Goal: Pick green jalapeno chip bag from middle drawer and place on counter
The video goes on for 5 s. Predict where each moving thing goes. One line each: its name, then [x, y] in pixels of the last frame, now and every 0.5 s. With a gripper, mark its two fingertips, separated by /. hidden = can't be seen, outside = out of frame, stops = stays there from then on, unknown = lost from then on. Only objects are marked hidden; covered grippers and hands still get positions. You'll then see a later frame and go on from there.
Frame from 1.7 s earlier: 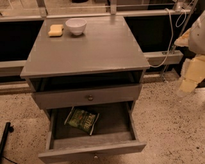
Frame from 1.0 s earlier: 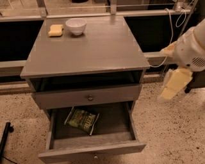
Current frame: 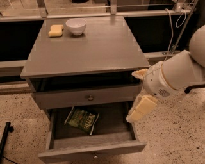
robot gripper: [132, 74]/[128, 120] [120, 86]/[113, 131] [107, 99]/[99, 143] [99, 107]/[89, 151] [97, 104]/[86, 146] [92, 105]/[80, 140] [91, 110]/[79, 141] [94, 115]/[82, 141] [95, 112]/[82, 135] [95, 110]/[81, 129] [99, 111]/[83, 127]

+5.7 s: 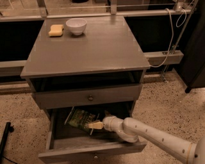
green jalapeno chip bag: [82, 120] [82, 120] [77, 121] [76, 122] [78, 121] [90, 120] [95, 124] [99, 122] [108, 117] [121, 96] [133, 75]
robot gripper: [105, 111]/[87, 126] [101, 112]/[85, 125] [94, 115]/[86, 122] [91, 116]/[88, 119] [92, 114]/[91, 116] [95, 111]/[94, 113] [97, 111]/[96, 113] [103, 108]/[102, 110] [114, 100]/[112, 102] [123, 74]/[122, 77] [133, 48]/[132, 52]

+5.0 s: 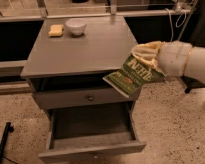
green jalapeno chip bag: [133, 75] [124, 56] [116, 37] [98, 25] [75, 31] [76, 37] [76, 38] [75, 41] [73, 44] [81, 52] [89, 59]
robot gripper: [133, 48]/[132, 52] [124, 30]/[123, 32] [114, 12]/[113, 13] [94, 0]/[94, 0] [69, 2]/[69, 6] [71, 11]/[71, 15] [72, 14]/[71, 18] [74, 7]/[70, 27] [77, 0]/[69, 37] [84, 0]/[79, 36] [92, 0]/[89, 35]

